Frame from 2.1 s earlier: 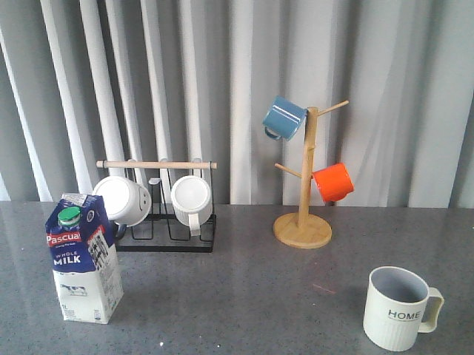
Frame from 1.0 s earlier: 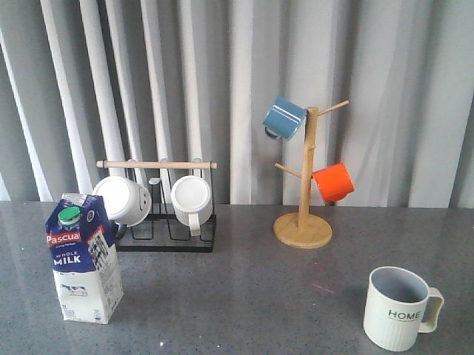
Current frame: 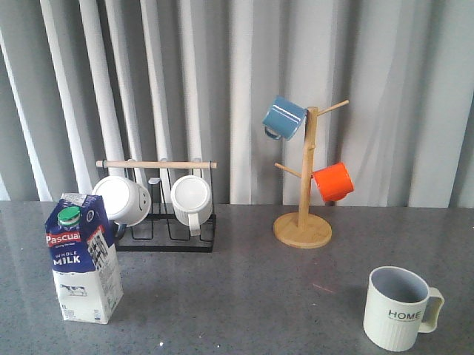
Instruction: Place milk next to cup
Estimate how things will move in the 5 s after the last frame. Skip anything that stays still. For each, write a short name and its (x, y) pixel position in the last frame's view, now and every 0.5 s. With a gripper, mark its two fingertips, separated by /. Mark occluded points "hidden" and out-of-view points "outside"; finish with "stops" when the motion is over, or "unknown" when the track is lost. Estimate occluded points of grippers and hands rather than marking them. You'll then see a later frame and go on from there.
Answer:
robot's left gripper: outside outside outside/(5, 252) outside/(7, 247) stops
robot's right gripper: outside outside outside outside outside (473, 328)/outside outside (466, 342)/outside (451, 333)/outside (442, 317)/outside (444, 306)/(446, 307)

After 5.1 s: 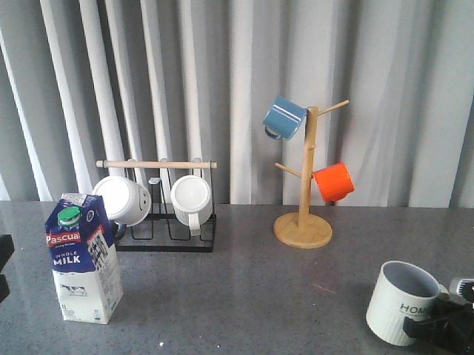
white HOME mug: (404, 303) (327, 276) (273, 274) (251, 301) (246, 315) (252, 320) (259, 322) (263, 320) stops
robot's right gripper: (438, 305)/(440, 305) (359, 268)/(360, 268) (306, 267)/(308, 267) (289, 296)/(292, 296) (277, 316)/(283, 316) (281, 316)/(297, 316) (302, 322)/(319, 322) (296, 294)/(313, 287) (393, 241)/(411, 235) outside outside

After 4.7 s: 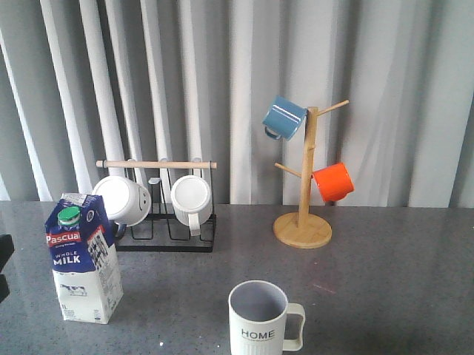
blue and white milk carton: (85, 260) (85, 260) (85, 260) (85, 260) (85, 260) (85, 260) (88, 259) (88, 259) (86, 251) (83, 242) (130, 263)
robot's left gripper: outside/(7, 247) outside/(7, 247) outside/(7, 247) outside/(15, 199) (29, 181)/(77, 176) (66, 214)/(109, 212) (80, 221)/(102, 219) (80, 221)/(101, 219) (69, 190)/(91, 189) (67, 179)/(92, 176) (130, 218)/(156, 217)

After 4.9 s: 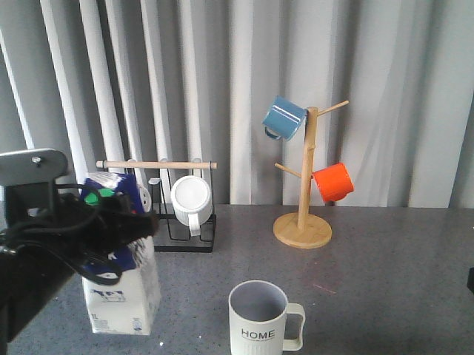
blue and white milk carton: (118, 254) (173, 296) (197, 291) (199, 291) stops
robot's left gripper: (105, 204)/(131, 201) (168, 255)/(193, 253) (194, 244)/(219, 243) (193, 247)/(217, 244) (195, 248)/(219, 246) (199, 249)/(223, 248) (189, 254)/(224, 251) (174, 245)/(224, 242) (151, 147)/(155, 146) (150, 140)/(150, 140) (198, 157)/(198, 157)

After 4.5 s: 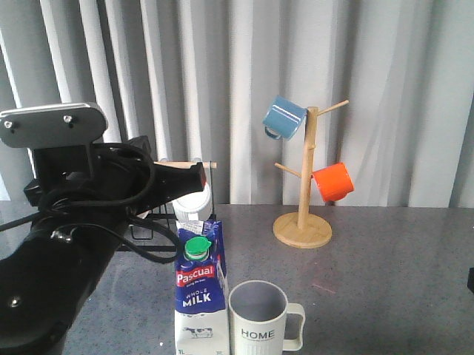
robot's left gripper: (149, 141)/(149, 141) (200, 152)/(200, 152) outside outside outside outside stops

